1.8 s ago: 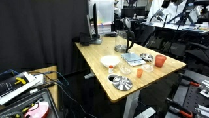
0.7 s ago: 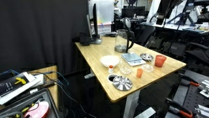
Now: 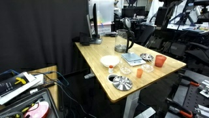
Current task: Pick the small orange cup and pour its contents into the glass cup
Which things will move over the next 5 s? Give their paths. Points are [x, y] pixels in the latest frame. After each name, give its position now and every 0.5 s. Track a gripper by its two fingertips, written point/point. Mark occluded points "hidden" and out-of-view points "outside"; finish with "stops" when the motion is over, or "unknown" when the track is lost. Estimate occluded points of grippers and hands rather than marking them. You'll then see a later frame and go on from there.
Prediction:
gripper: [163, 27]/[157, 34] [158, 34]/[151, 40] [157, 34]/[151, 40] [155, 33]/[149, 38] [156, 40]/[149, 46] [155, 40]/[148, 47] [154, 49]/[147, 55] [156, 64]/[149, 71] [156, 64]/[149, 71] [154, 68]/[147, 76] [149, 72]/[142, 78]

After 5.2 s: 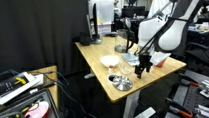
small orange cup: [140, 73] [140, 73] [140, 73] [140, 70] [144, 59] [150, 47] [150, 47] [149, 47] [147, 46] [144, 44] [143, 44]
gripper: [147, 72]/[139, 78] [144, 70]/[136, 75] [142, 71]/[136, 75] [141, 70]/[137, 72] [145, 59]/[142, 62] [149, 44]/[147, 48] [149, 46]/[147, 50] [149, 46]/[147, 50] [146, 45]/[145, 50] [143, 42]/[143, 47] [143, 43]/[142, 47]

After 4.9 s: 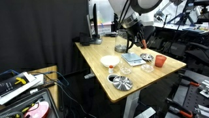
small orange cup: [143, 44] [143, 45] [140, 47] [137, 48] [134, 49] [134, 49] [133, 48] [133, 48] [134, 48] [134, 49] [134, 50]
gripper: [143, 43]/[143, 47] [143, 44]/[142, 48] [140, 46]/[140, 50] [137, 48]/[139, 52] [133, 48]/[135, 52] [133, 49]/[136, 54] [132, 46]/[135, 50] [132, 45]/[135, 49] [132, 45]/[136, 48] [132, 45]/[136, 49] [133, 46]/[136, 50]

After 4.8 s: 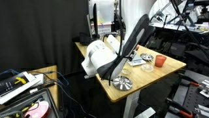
small orange cup: [135, 49] [134, 52] [134, 53] [133, 54] [132, 53] [133, 54] [131, 56] [133, 58] [137, 61] [141, 64] [139, 69]
gripper: [133, 46]/[137, 49] [132, 48]/[136, 51] [132, 50]/[136, 53] [132, 50]/[136, 54] [131, 50]/[135, 53] [132, 51]/[135, 55] [131, 55]/[132, 59] [133, 55]/[132, 59] [142, 55]/[140, 59] [142, 62]/[139, 65] [140, 68]/[137, 70]

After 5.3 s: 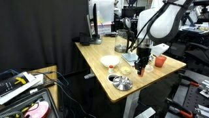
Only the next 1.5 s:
small orange cup: [141, 72] [144, 75] stops
gripper: [142, 71]/[139, 74] [145, 74]/[143, 77] [144, 72]/[142, 75] [145, 68]/[140, 74]

